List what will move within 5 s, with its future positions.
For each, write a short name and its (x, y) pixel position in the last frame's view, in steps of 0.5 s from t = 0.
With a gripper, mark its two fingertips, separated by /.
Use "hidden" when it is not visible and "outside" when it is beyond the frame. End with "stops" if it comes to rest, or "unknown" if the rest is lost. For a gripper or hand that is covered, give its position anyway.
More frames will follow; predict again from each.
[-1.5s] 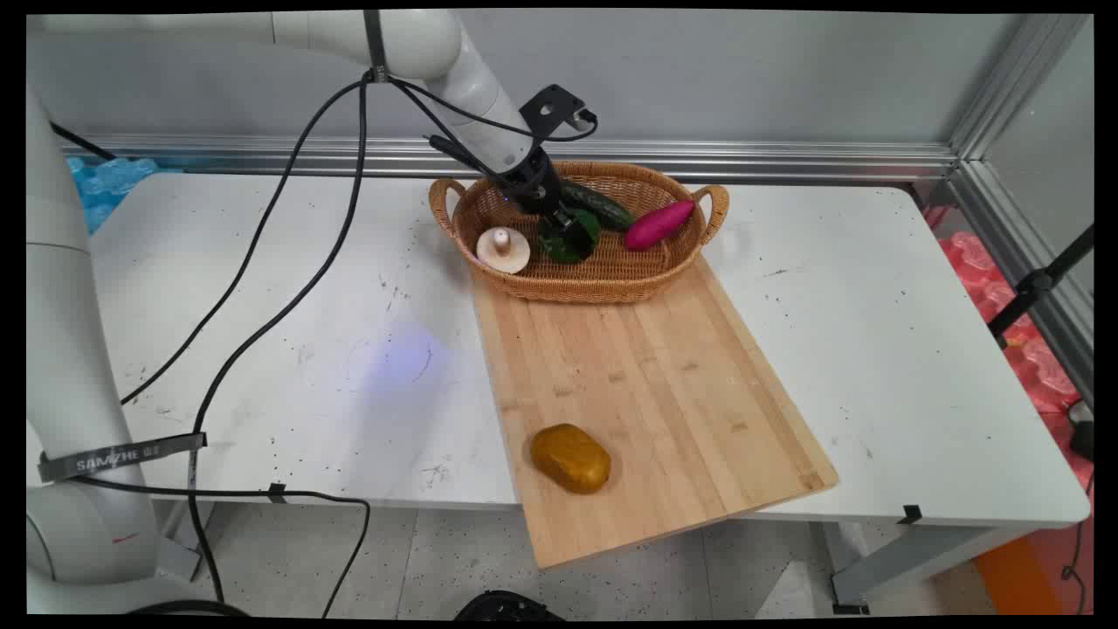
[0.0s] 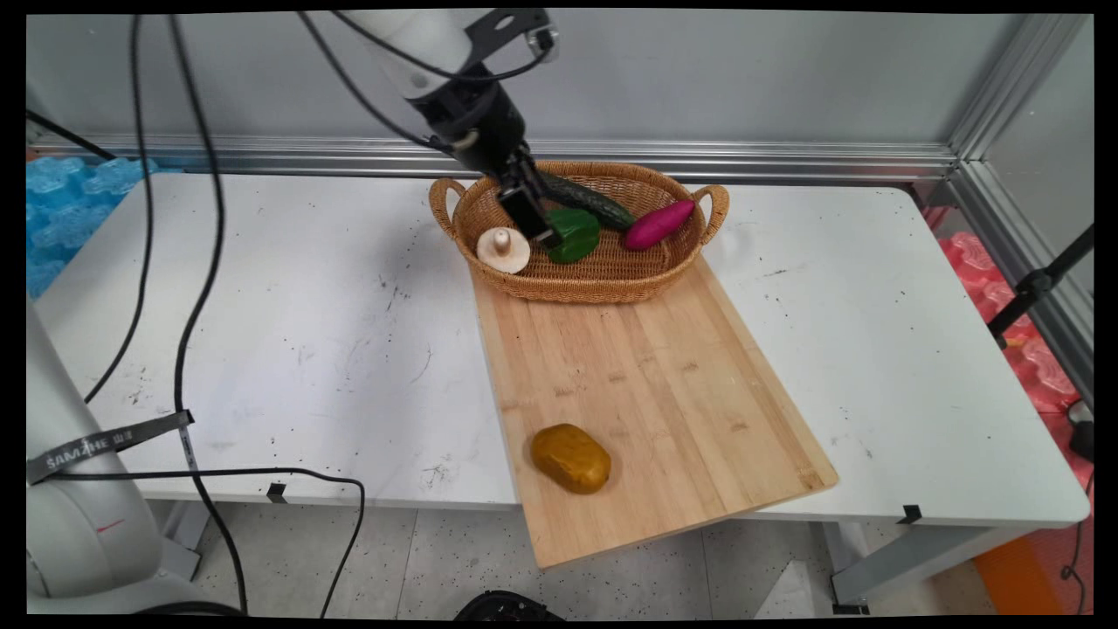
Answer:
yellow-brown potato: (570, 458) (570, 458) (570, 458) (570, 458) (570, 458) (570, 458) (571, 449) (577, 415) (583, 382) (586, 307) (599, 229)
black robot gripper: (554, 245)/(540, 192) (500, 293)/(516, 230) (465, 341)/(504, 273) (477, 382)/(519, 312) (512, 429)/(551, 359) (540, 465)/(578, 396) (561, 474)/(596, 407) (571, 442)/(597, 383) (580, 409)/(597, 358) (591, 329)/(593, 285) (612, 244)/(600, 207)

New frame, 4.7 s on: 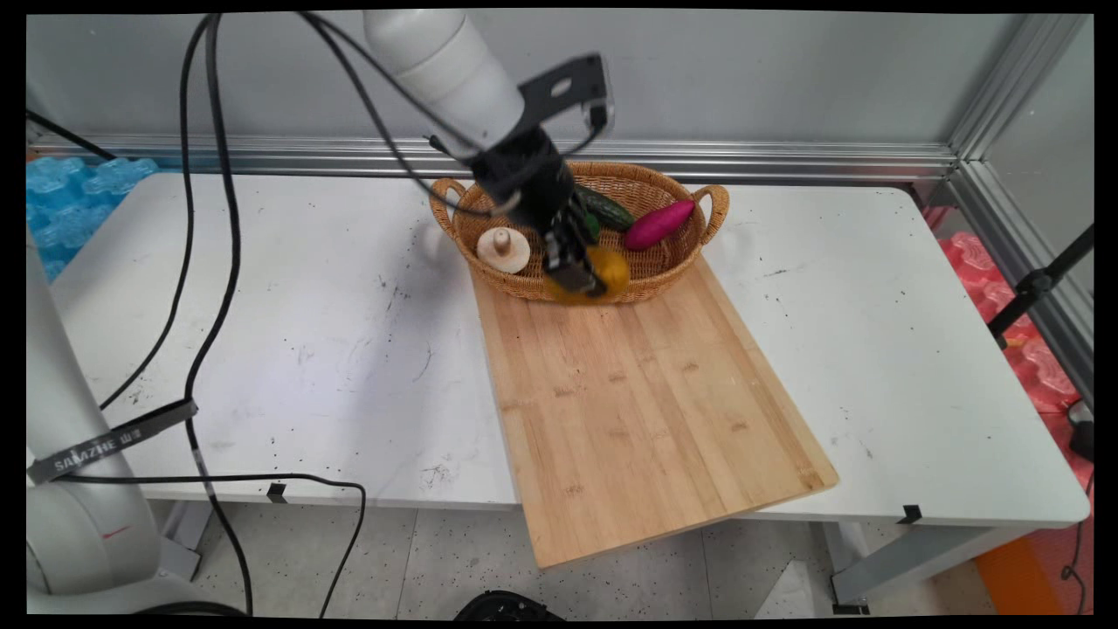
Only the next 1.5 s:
yellow-brown potato: (587, 273) (605, 207) (628, 212) (629, 240)
black robot gripper: (596, 292)/(590, 250) (620, 220)/(605, 186) (643, 221)/(628, 191) (645, 249)/(631, 218)

